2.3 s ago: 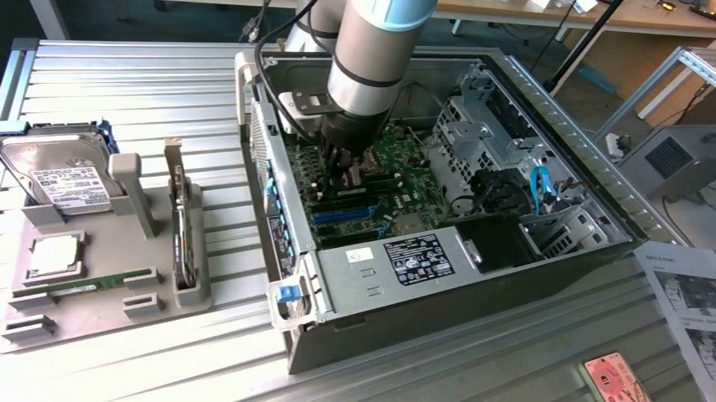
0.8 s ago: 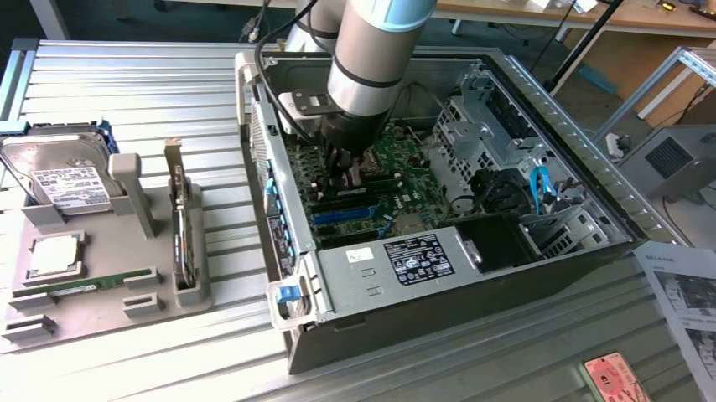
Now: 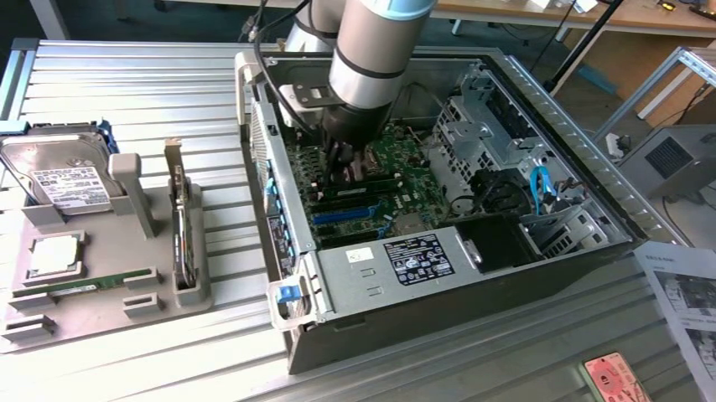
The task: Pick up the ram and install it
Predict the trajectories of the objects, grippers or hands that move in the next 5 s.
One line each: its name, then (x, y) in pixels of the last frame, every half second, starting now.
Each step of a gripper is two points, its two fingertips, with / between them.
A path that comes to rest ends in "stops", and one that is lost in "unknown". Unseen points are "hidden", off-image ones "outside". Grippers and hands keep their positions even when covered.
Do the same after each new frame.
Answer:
gripper: (333, 184)/(333, 184) (334, 181)/(334, 181) (334, 178)/(334, 179) (335, 175)/(335, 175) (336, 171)/(336, 171) (337, 167)/(337, 168) (338, 164)/(338, 164) (338, 161)/(339, 161) (339, 157)/(339, 157) stops

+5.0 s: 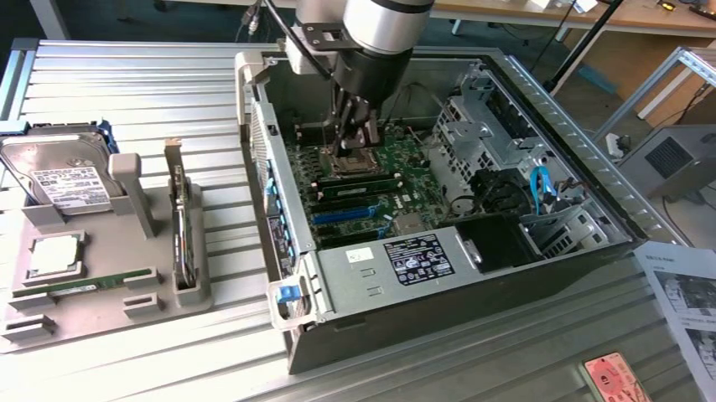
gripper: (341, 154)/(341, 154) (354, 153)/(354, 153) (369, 151)/(370, 151) (381, 149)/(381, 150) (382, 149)/(383, 149) (385, 143)/(385, 143) stops

